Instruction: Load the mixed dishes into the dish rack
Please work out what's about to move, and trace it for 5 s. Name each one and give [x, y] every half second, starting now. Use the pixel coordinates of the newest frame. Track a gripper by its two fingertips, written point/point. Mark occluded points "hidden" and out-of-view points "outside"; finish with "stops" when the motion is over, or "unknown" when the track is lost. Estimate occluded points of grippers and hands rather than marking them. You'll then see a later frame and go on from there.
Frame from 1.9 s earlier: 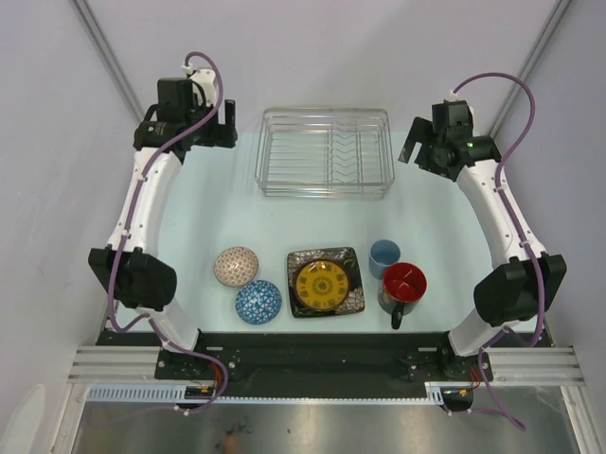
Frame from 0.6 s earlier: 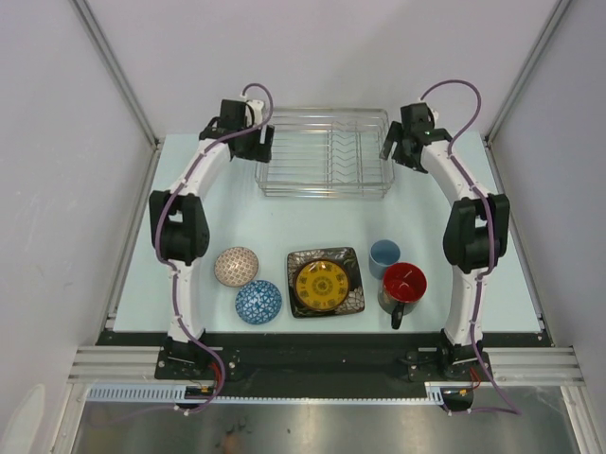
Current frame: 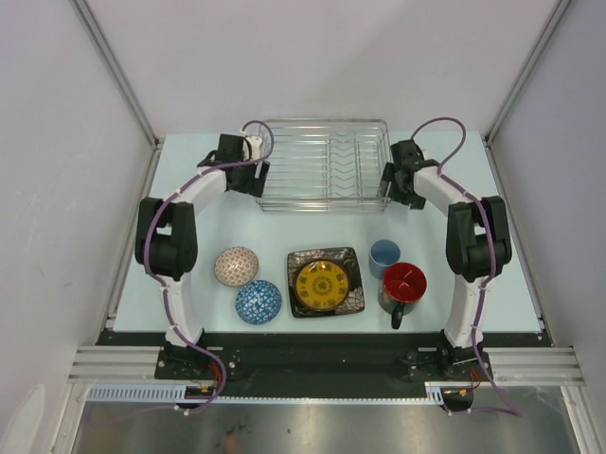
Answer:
wire dish rack: [324, 165] [322, 178] stops
brown patterned bowl: [236, 267] [236, 267] [236, 267] [236, 267] [236, 267] [236, 267] [236, 267] [239, 262] [243, 252] [325, 142] [369, 149]
robot's left gripper: [238, 185]/[261, 192] [234, 196]/[257, 203] [231, 197]/[255, 204] [223, 188]/[248, 196] [174, 221]/[201, 229] [171, 247]/[196, 254] [168, 244]/[193, 252] [166, 244]/[191, 252] [159, 226]/[186, 234] [219, 200]/[238, 218] [257, 247]/[268, 266]
robot's right gripper: [385, 200]/[410, 207] [375, 209]/[403, 213] [379, 203]/[408, 209] [379, 178]/[408, 184] [275, 201]/[299, 193] [251, 254]/[269, 242] [246, 268]/[262, 257] [250, 268]/[254, 265] [259, 248]/[259, 248] [346, 137]/[346, 137] [397, 140]/[397, 140]

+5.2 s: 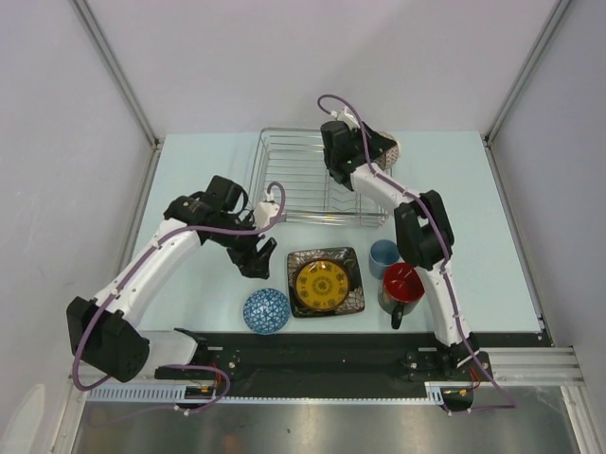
brown patterned bowl: [383, 151] [377, 151] [372, 160] stops
blue patterned bowl: [266, 311] [266, 311] [266, 311] [266, 311] [266, 311] [266, 311] [266, 311] [265, 306] [259, 292] [276, 230] [356, 160]
robot's left gripper: [257, 257]/[268, 275] [252, 270]/[263, 289] [265, 277]/[273, 302] [275, 283]/[285, 302] [279, 295]/[288, 307] [278, 304]/[290, 316] [281, 307]/[294, 321] [280, 312]/[290, 323] [277, 311]/[277, 311] [281, 235]/[281, 235] [369, 162]/[369, 162]
robot's right gripper: [395, 143]/[395, 143] [387, 143]/[387, 143] [376, 156]/[383, 151] [366, 155]/[388, 146] [411, 98]/[445, 101] [410, 109]/[444, 112] [405, 113]/[440, 116] [413, 110]/[448, 115] [419, 108]/[453, 114] [424, 121]/[458, 127] [439, 167]/[473, 178]

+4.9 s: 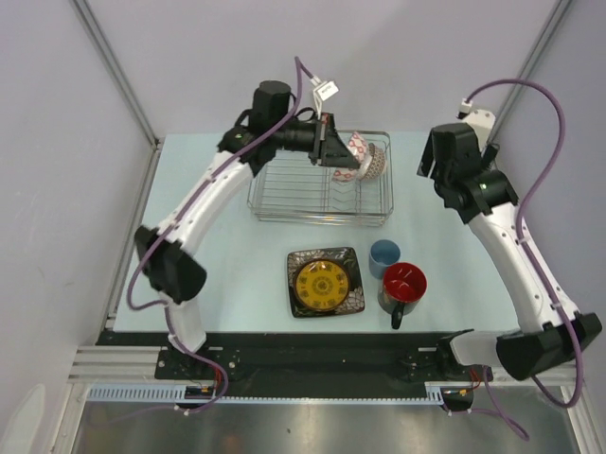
blue patterned bowl: [351, 158] [373, 167] [375, 176] [374, 184] [372, 192] [371, 197] stops
robot's left gripper: [359, 164]/[359, 164] [381, 169]/[381, 169] [386, 175]/[386, 175] [385, 180]/[385, 180] [383, 188]/[383, 188] [380, 190]/[385, 189] [362, 168]/[368, 168] [304, 198]/[310, 203] [300, 210]/[306, 213] [292, 212]/[298, 215] [289, 209]/[294, 212]
robot's right gripper: [434, 162]/[469, 171] [440, 161]/[473, 176] [438, 160]/[471, 175] [439, 160]/[472, 175] [438, 157]/[472, 173] [429, 158]/[464, 173] [395, 189]/[432, 196] [363, 224]/[396, 225] [356, 187]/[383, 191] [357, 194]/[383, 195] [362, 202]/[384, 201]

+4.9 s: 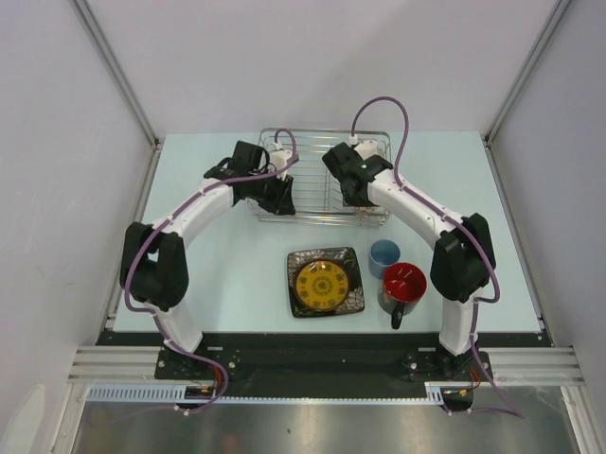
robot's left gripper: [289, 209]/[294, 212] [288, 211]/[293, 214] [286, 215]/[290, 217] [285, 214]/[289, 217] [284, 216]/[289, 218] [266, 218]/[270, 222] [280, 263]/[282, 268] [282, 272]/[283, 274] [283, 272]/[284, 274] [291, 275]/[292, 278] [287, 276]/[287, 278]
robot's right gripper: [361, 201]/[383, 201] [356, 197]/[378, 196] [358, 198]/[381, 197] [372, 205]/[383, 204] [367, 199]/[389, 196] [337, 235]/[365, 230] [328, 278]/[348, 271] [330, 294]/[350, 286] [329, 295]/[351, 287] [326, 291]/[348, 284] [321, 286]/[340, 281]

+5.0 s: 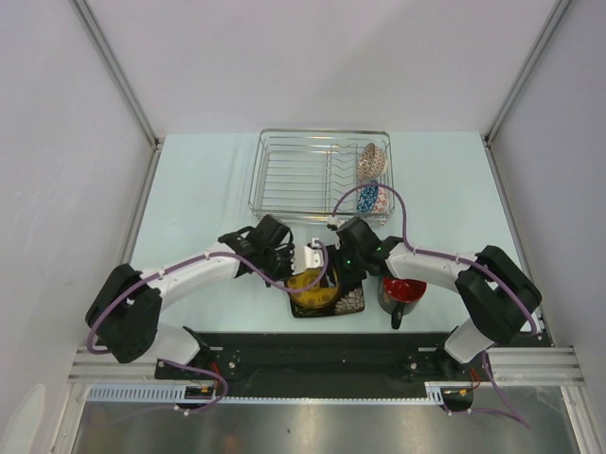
round yellow plate: [312, 283] [310, 281] [306, 280] [303, 279] [305, 278] [308, 277] [310, 278] [312, 276] [312, 271] [312, 272] [329, 195]
robot's left gripper: [287, 276]/[287, 278] [283, 276]/[283, 278] [285, 272]/[285, 279] [268, 256]/[270, 273] [271, 278]/[271, 290] [277, 267]/[277, 279] [283, 271]/[282, 282] [280, 274]/[280, 285] [286, 273]/[286, 284] [295, 253]/[296, 264] [245, 202]/[252, 211]
robot's right gripper: [321, 286]/[340, 281] [322, 285]/[339, 281] [323, 282]/[333, 280] [323, 281]/[331, 279] [323, 280]/[332, 279] [326, 279]/[335, 278] [330, 277]/[339, 277] [327, 273]/[335, 273] [319, 263]/[323, 263] [323, 264]/[324, 264] [338, 202]/[339, 201]

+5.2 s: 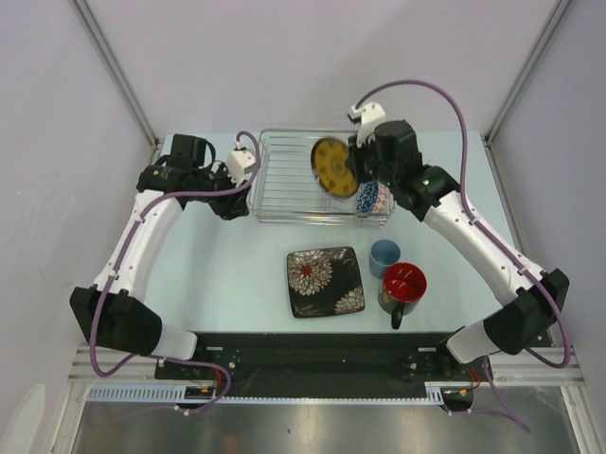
round yellow plate: [335, 167] [330, 124] hidden hidden hidden [341, 168] stops
robot's left gripper: [242, 203]/[248, 212] [235, 216]/[242, 222] [237, 217]/[244, 223] [239, 219]/[245, 224] [239, 220]/[246, 226] [239, 220]/[246, 225] [239, 220]/[246, 225] [239, 220]/[246, 225] [253, 230]/[259, 238] [257, 248]/[262, 257] [254, 248]/[259, 257]
robot's right gripper: [348, 163]/[349, 163] [337, 118]/[337, 117] [344, 134]/[344, 133] [343, 143]/[343, 142] [346, 149]/[346, 148] [347, 158]/[348, 157] [347, 159]/[350, 153] [348, 165]/[364, 138] [322, 187]/[347, 170] [326, 277]/[353, 265] [331, 285]/[359, 275]

